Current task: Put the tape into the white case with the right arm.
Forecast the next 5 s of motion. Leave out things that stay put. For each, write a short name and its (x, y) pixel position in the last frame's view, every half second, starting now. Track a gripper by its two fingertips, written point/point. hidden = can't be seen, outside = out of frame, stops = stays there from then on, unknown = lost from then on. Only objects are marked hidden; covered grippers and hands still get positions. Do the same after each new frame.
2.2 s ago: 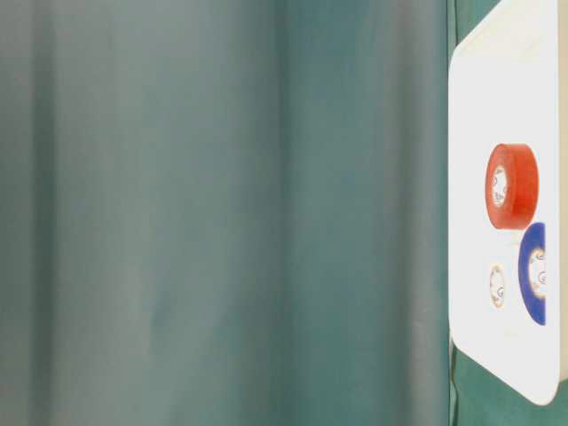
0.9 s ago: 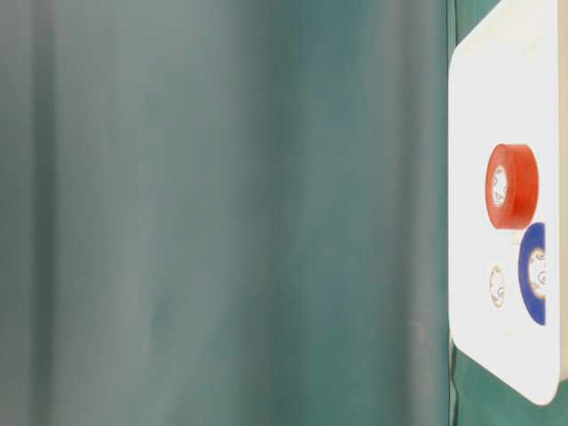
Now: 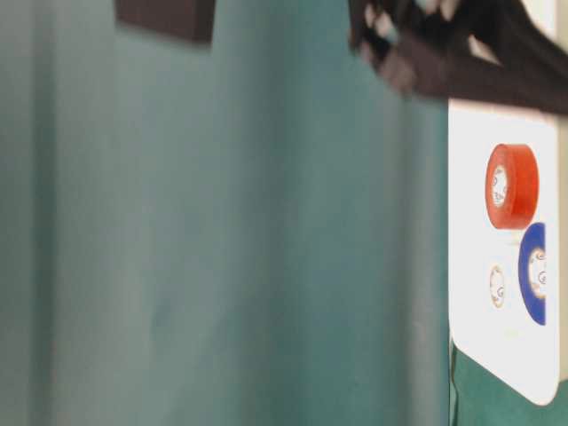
yellow tape roll: hidden hidden hidden hidden hidden hidden hidden hidden hidden (479, 418) (435, 373)
robot's right gripper: outside outside outside outside outside outside outside outside outside outside (450, 398)/(441, 392)

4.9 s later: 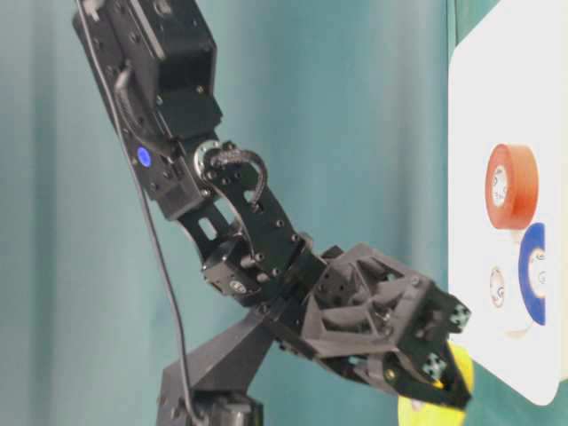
yellow tape roll: (435, 395) (435, 303) (435, 211) (444, 155) (459, 127) (481, 104) (515, 92) (522, 90) stops
robot's right gripper: (461, 409)/(452, 404) (458, 355)/(450, 351) (442, 219)/(436, 217) (451, 121)/(445, 120) (458, 108)/(452, 108) (481, 105)/(445, 103) (475, 65)/(440, 67) outside outside outside outside

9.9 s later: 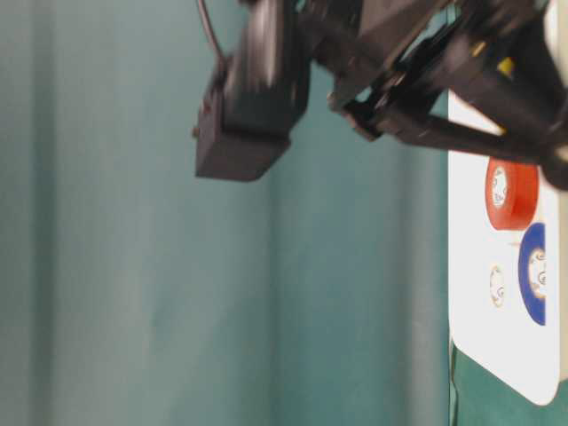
black tape roll: (565, 151) (499, 170) (489, 175) (516, 170) (544, 164) stops
robot's right gripper: outside (480, 176)/(474, 176) (469, 179)/(464, 179) (506, 137)/(463, 139) (482, 7)/(442, 24) outside outside outside outside outside outside

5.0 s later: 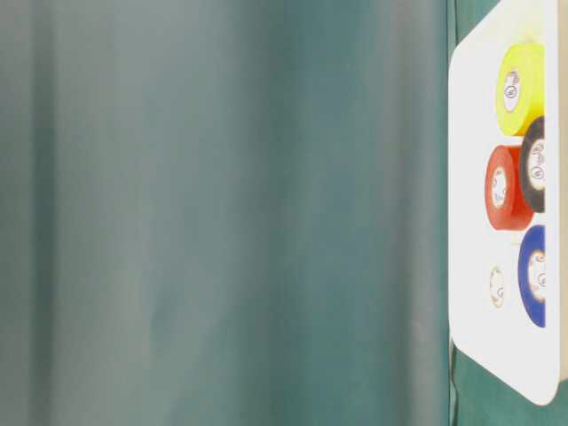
yellow tape roll: (522, 90) (522, 90) (522, 90) (522, 90) (522, 90) (522, 90) (522, 90) (522, 90) (517, 95) (513, 99) (513, 99)
teal tape roll: hidden hidden hidden hidden hidden (539, 41) (493, 51) (496, 54) (521, 62) (545, 71) (545, 71)
robot's right gripper: outside outside outside outside outside (541, 31)/(531, 36) (471, 55)/(466, 55) (476, 56)/(470, 57) (496, 51)/(451, 55) outside/(454, 4) outside

